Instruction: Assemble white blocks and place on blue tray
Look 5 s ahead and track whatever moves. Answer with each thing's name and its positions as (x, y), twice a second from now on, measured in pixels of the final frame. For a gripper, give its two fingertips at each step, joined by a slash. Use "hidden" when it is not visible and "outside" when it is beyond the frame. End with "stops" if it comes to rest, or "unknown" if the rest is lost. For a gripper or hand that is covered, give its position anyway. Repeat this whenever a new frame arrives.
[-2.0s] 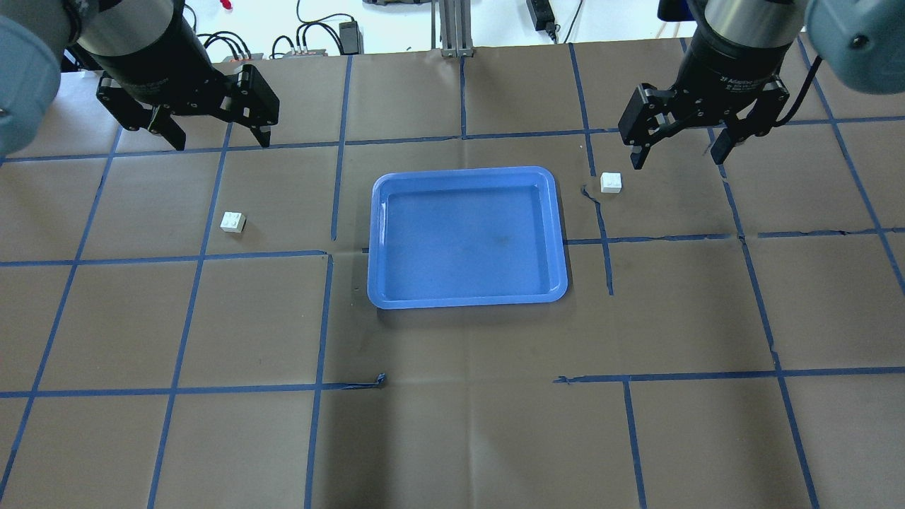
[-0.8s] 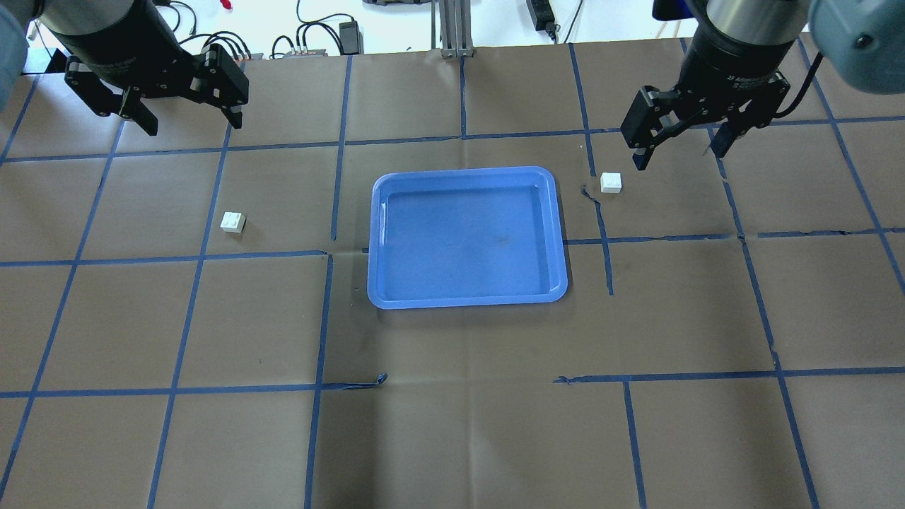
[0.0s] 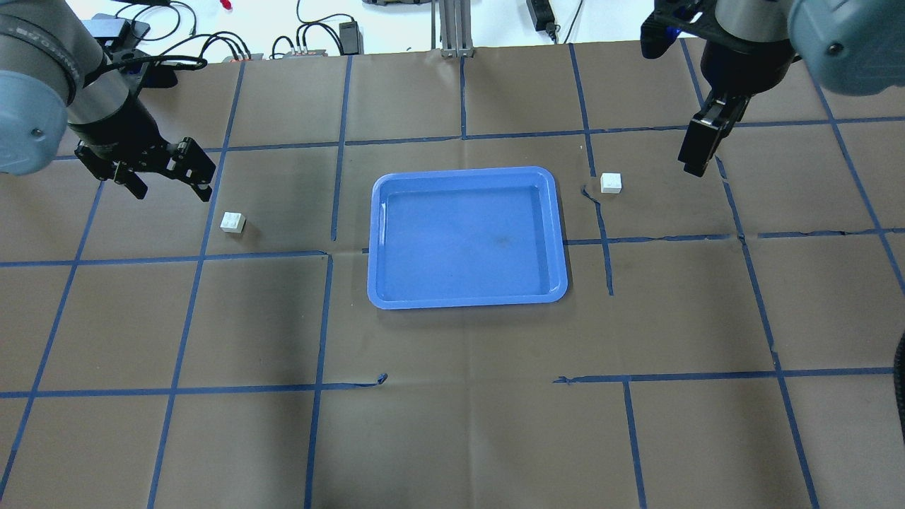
small white block: (232, 222) (232, 222) (232, 222) (232, 222) (232, 220) (240, 209) (283, 197) (366, 204) (416, 224) (445, 244) (453, 249)
small white block: (611, 182) (611, 182) (611, 182) (611, 182) (611, 182) (611, 182) (611, 182) (611, 183) (613, 177) (619, 162) (630, 145)
robot's left gripper: (148, 194)/(208, 195) (177, 196)/(226, 202) (198, 204)/(243, 210) (212, 219)/(254, 226) (226, 224)/(247, 228) (225, 210)/(239, 216) (273, 191)/(281, 204) (365, 197)/(367, 213) (422, 220)/(421, 238) (443, 234)/(443, 251) (450, 241)/(451, 258)
robot's right gripper: (694, 172)/(729, 122) (708, 150)/(700, 95) (689, 146)/(675, 97) (660, 156)/(652, 113) (632, 181)/(627, 141) (618, 196)/(615, 157) (614, 206)/(611, 168) (612, 202)/(610, 171) (611, 189)/(610, 173) (618, 169)/(617, 153) (630, 151)/(629, 134)

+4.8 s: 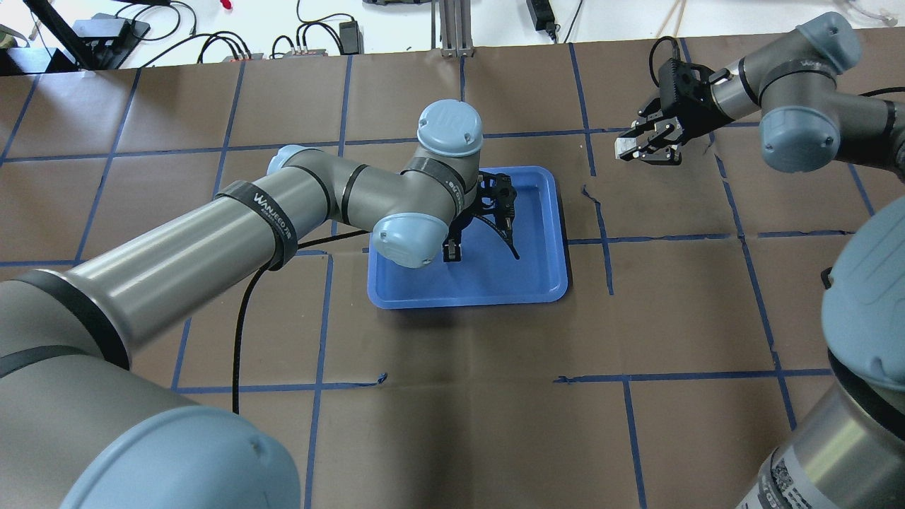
small white block: (625, 147) (635, 143) (625, 166) (615, 188) (591, 199) (522, 200) (490, 220) (485, 239) (480, 245) stops
robot's left gripper: (448, 240)/(449, 256) (451, 238)/(452, 258) (449, 219)/(453, 255) (394, 176)/(402, 216) (305, 146)/(338, 181) (253, 148)/(316, 159) (239, 168)/(308, 161) (223, 172)/(294, 162) stops
robot's right gripper: (624, 157)/(623, 141) (631, 156)/(629, 138) (620, 190)/(617, 171) (614, 199)/(612, 181) (594, 209)/(592, 191) (520, 209)/(520, 191) (484, 230)/(484, 213) (483, 249)/(483, 232) (475, 258)/(475, 241) stops

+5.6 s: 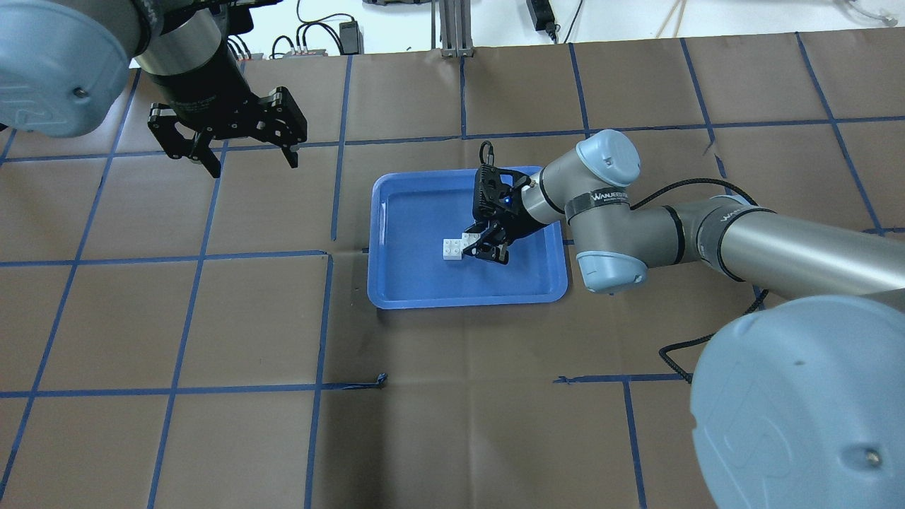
robot's right gripper: (468, 252)/(470, 235) (468, 252)/(469, 235) (468, 253)/(470, 237) (469, 255)/(470, 238) (467, 256)/(469, 240) (466, 257)/(467, 241) (466, 257)/(467, 241) (466, 258)/(467, 241) (465, 260)/(467, 239) (466, 261)/(469, 227) (476, 226)/(484, 182)

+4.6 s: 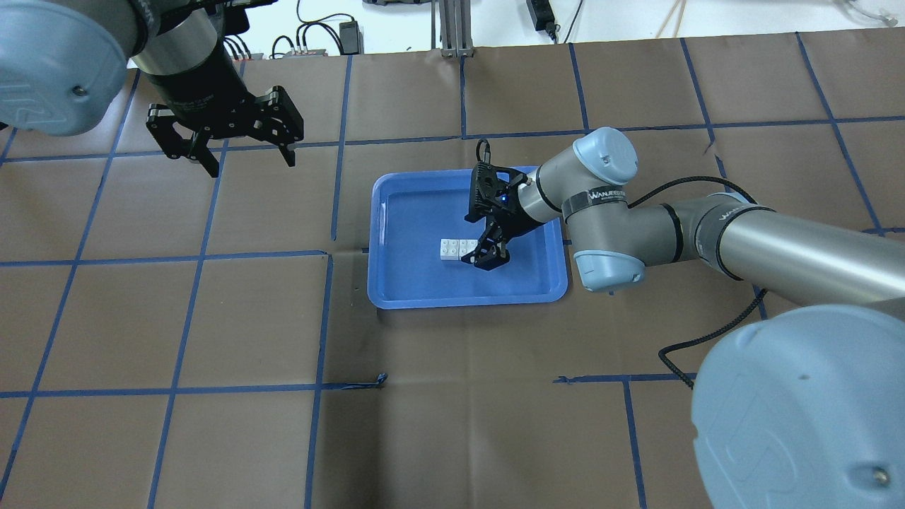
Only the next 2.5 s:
robot's right gripper: (466, 257)/(470, 220) (483, 221)/(493, 178) (558, 197)/(581, 160) (620, 170)/(673, 150) (653, 155)/(728, 151) (643, 155)/(722, 163)

